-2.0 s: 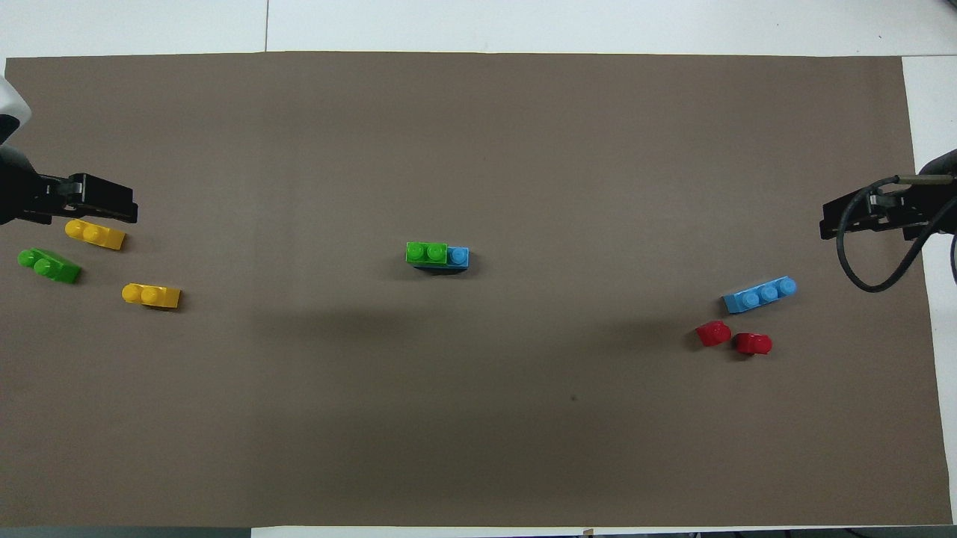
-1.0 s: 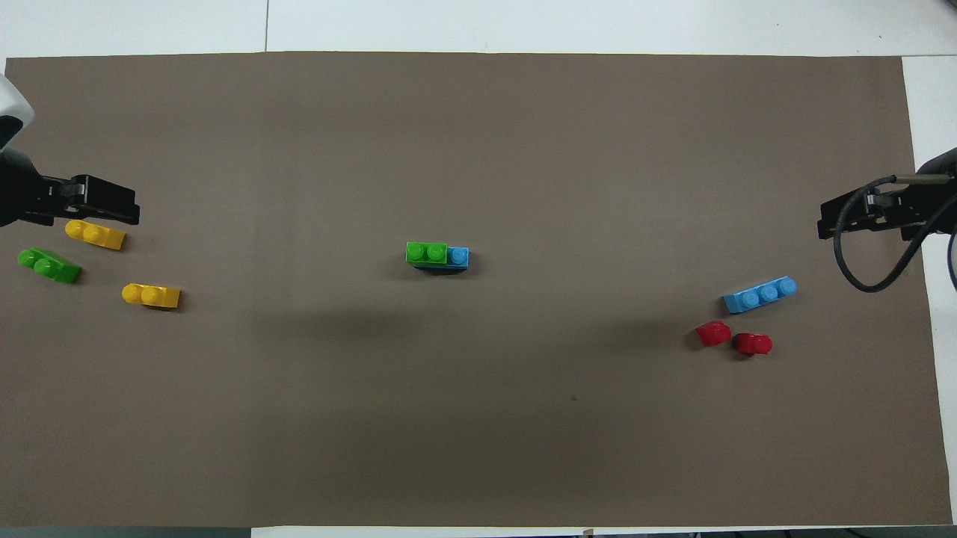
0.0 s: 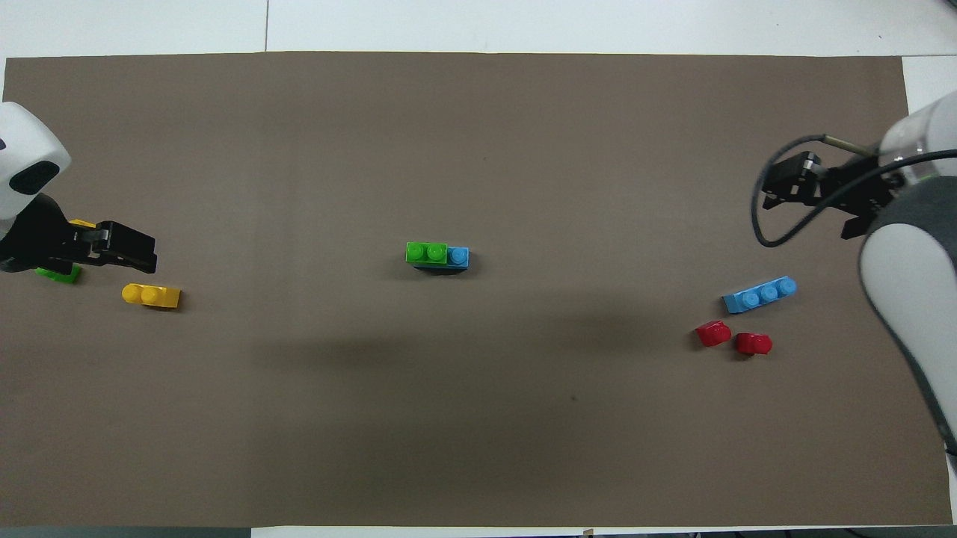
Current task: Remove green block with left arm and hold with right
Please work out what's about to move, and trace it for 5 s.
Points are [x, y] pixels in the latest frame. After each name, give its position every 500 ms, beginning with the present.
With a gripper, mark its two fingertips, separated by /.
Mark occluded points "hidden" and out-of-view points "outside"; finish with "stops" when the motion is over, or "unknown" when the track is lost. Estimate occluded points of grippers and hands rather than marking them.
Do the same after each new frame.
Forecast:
robot's left gripper: [146, 262]/[66, 264] [196, 270]/[122, 290] [283, 265]/[225, 308] [342, 252]/[308, 314] [397, 246]/[383, 312] [406, 234]/[397, 298] [401, 212]/[400, 273] [399, 216]/[401, 273] [402, 212]/[406, 267] [400, 210]/[405, 265] [408, 217]/[415, 271]
robot's right gripper: [842, 228]/[768, 201] [663, 228]/[625, 175] [591, 250]/[570, 193] [540, 259]/[525, 205] [499, 254]/[490, 201] [482, 255]/[477, 201] [473, 264]/[469, 212] [474, 267]/[469, 215] [461, 278]/[456, 227] [465, 277]/[462, 235] [462, 267]/[461, 246]

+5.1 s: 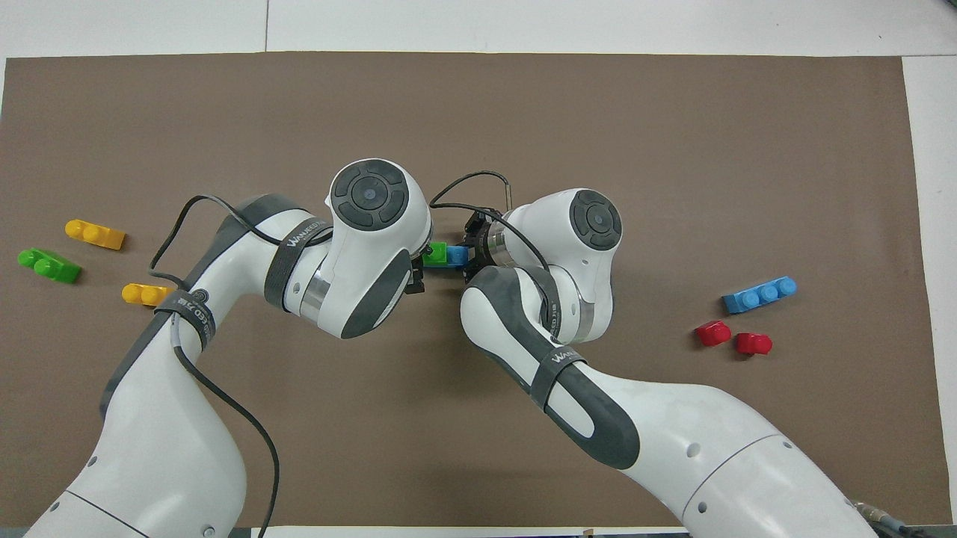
green block: [426, 254] [434, 245] [435, 245] hidden hidden hidden [394, 215] [322, 195] [230, 194] [181, 204] [179, 210]
long blue block: [441, 259] [450, 249] [450, 247] [450, 247] [450, 247] [450, 244] [452, 240] [465, 226] [600, 195] [706, 219] [707, 225]
robot's left gripper: [409, 217]/[415, 271] [408, 217]/[415, 271] [418, 217]/[426, 271] [424, 220]/[432, 274] [427, 230]/[429, 251] [426, 229]/[428, 249] [383, 203]/[386, 226] [315, 182]/[316, 206] [220, 177]/[217, 199] [172, 188]/[166, 209] [175, 196]/[169, 215]
robot's right gripper: [462, 265]/[461, 247] [469, 259]/[469, 241] [469, 257]/[469, 239] [469, 255]/[469, 237] [469, 256]/[469, 237] [469, 254]/[469, 235] [469, 254]/[470, 236] [481, 242]/[483, 223] [603, 201]/[602, 181] [734, 233]/[731, 214] [722, 234]/[719, 216]

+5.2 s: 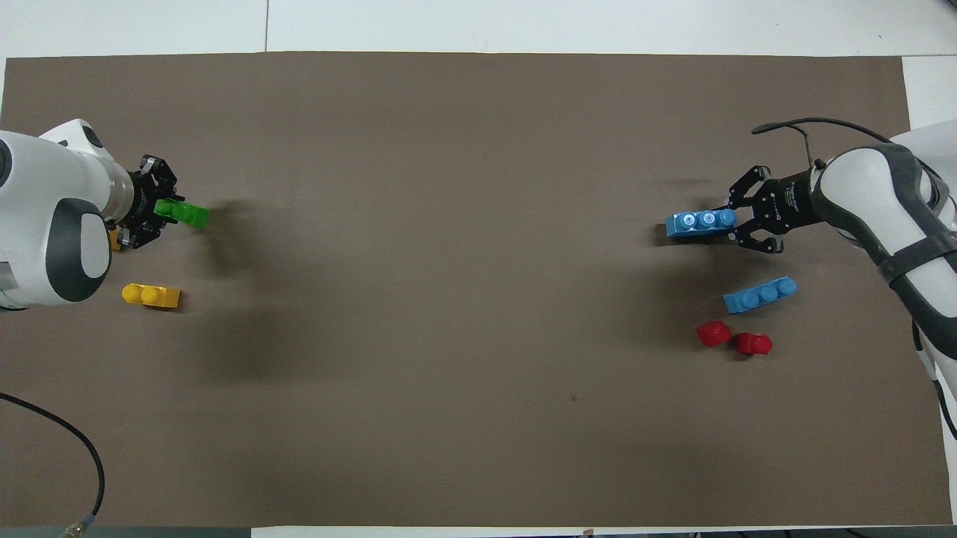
robot's left gripper: [174, 197]/[168, 216] [176, 195]/[171, 214] [177, 195]/[172, 213] [174, 183]/[161, 224] [157, 159]/[141, 211] [136, 145]/[99, 195] [118, 155]/[58, 190] [95, 209]/[12, 229] [95, 224]/[9, 239] [98, 253]/[15, 259] [103, 241]/[20, 242]
robot's right gripper: [714, 232]/[711, 213] [705, 233]/[702, 214] [719, 237]/[710, 186] [778, 230]/[752, 176] [853, 259]/[792, 231] [873, 263]/[796, 253] [902, 243]/[821, 238] [909, 242]/[826, 237] stops

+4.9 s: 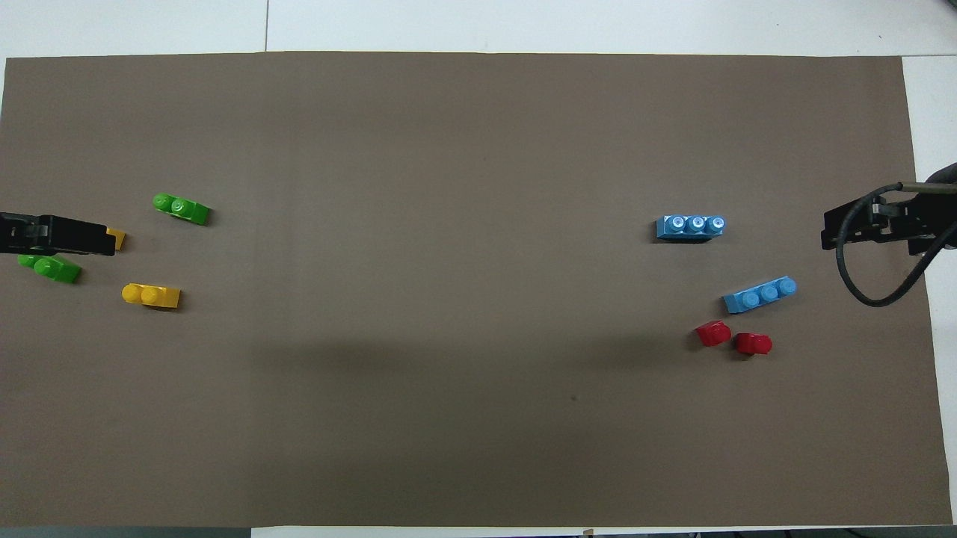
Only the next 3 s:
robot's left gripper: [104, 244]/[21, 243] [99, 241]/[15, 241] [102, 263]/[16, 264] [100, 264]/[14, 266] [100, 264]/[14, 266] [103, 263]/[17, 265] [107, 261]/[23, 263]

